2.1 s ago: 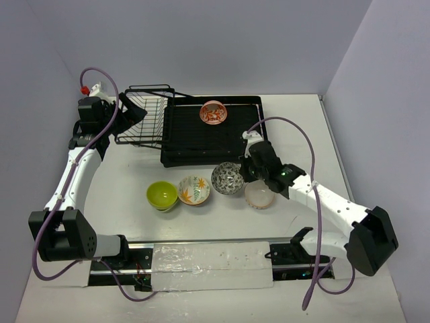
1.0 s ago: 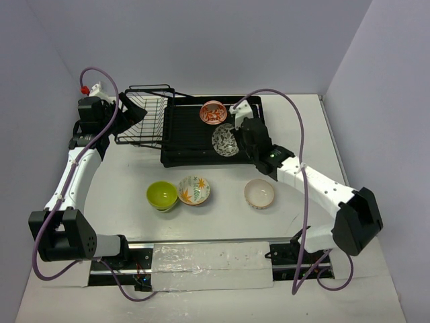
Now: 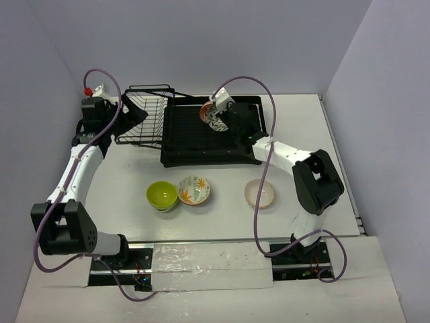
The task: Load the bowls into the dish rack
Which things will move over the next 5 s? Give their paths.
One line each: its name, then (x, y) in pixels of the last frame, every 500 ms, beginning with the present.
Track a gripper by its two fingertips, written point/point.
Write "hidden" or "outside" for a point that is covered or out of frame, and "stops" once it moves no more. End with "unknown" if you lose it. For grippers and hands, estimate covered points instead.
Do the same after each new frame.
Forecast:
black and white patterned bowl: (218, 118) (214, 120) (215, 120) (215, 122) (215, 124) stops
robot's right gripper: (230, 107)/(230, 107) (226, 110)/(226, 109) (226, 112)/(227, 112) (226, 112)/(227, 112) (225, 114)/(225, 114) (222, 117)/(222, 117) (221, 120)/(224, 117) (223, 122)/(228, 118) (225, 121)/(233, 115) (232, 114)/(240, 111) (236, 149)/(246, 147)

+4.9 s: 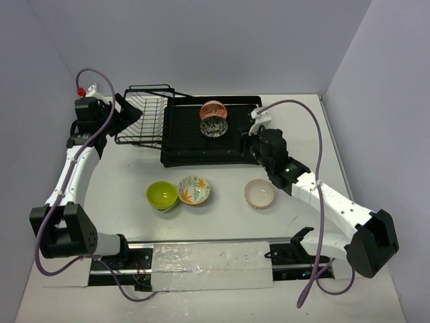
white bowl with orange rim: (259, 194) (259, 194) (259, 194) (259, 194) (258, 194) (254, 195) (248, 185) (241, 168) (232, 152) (223, 138) (214, 134)
robot's left gripper: (126, 122)/(142, 112) (130, 122)/(147, 112) (131, 123)/(147, 112) stops
robot's right gripper: (234, 139)/(244, 136) (252, 166)/(264, 167) (262, 184)/(276, 187) (265, 190)/(277, 194) (265, 198)/(273, 201) (267, 199)/(268, 200) (264, 197)/(264, 197) (258, 177)/(259, 177) (247, 138)/(248, 138) (237, 124)/(237, 124) (230, 131)/(230, 131)

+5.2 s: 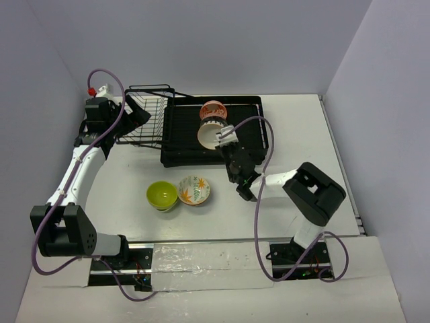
robot's right gripper: (227, 131)/(227, 131) (228, 137)/(228, 137) (228, 136)/(228, 136) (226, 134)/(227, 134) (228, 137)/(228, 137) (227, 138)/(229, 138) (227, 138)/(230, 137) (231, 131)/(235, 131) (230, 112)/(235, 112) (226, 113)/(231, 113) (222, 122)/(227, 122)

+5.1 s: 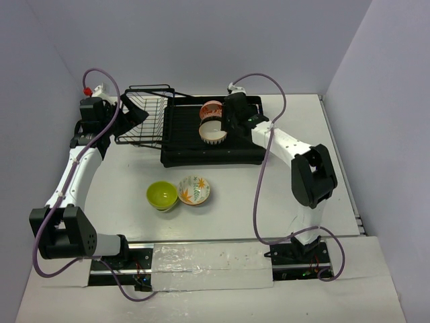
robot's right gripper: (222, 124)/(228, 124) (224, 126)/(230, 126) (226, 128)/(228, 128) (227, 128)/(228, 128) (228, 132)/(229, 132) (228, 132)/(228, 132) (230, 130)/(231, 130) (232, 129)/(232, 129) (233, 130)/(233, 130) (230, 130)/(231, 129) (227, 128)/(228, 128)

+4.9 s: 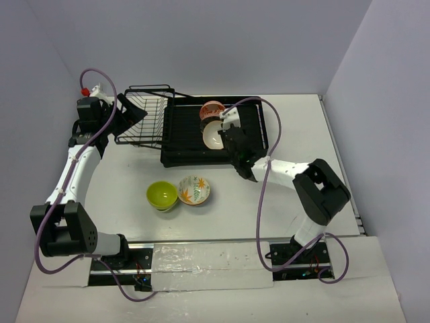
white bowl with orange rim: (216, 135) (213, 134) (213, 134) (214, 135) (211, 135) (210, 136) (211, 135) (214, 134) (218, 131) (230, 125) (237, 135)
robot's right gripper: (229, 129)/(229, 129) (225, 127)/(226, 127) (227, 128)/(228, 128) (227, 129)/(228, 129) (225, 130)/(226, 130) (222, 134)/(223, 134) (225, 132)/(225, 132) (226, 130)/(227, 130) (232, 126)/(232, 126) (247, 117)/(248, 117) (252, 133)/(252, 133)

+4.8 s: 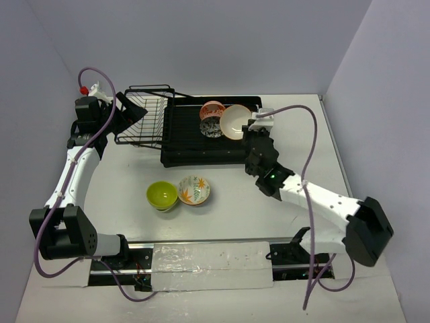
white bowl with orange rim: (236, 122) (237, 148) (237, 173) (238, 198) (236, 200) (235, 201) (235, 203) stops
robot's right gripper: (253, 120)/(254, 120) (255, 157)/(256, 157) (257, 183)/(258, 183) (252, 191)/(252, 191) (250, 193)/(250, 193) (249, 195)/(249, 194) stops

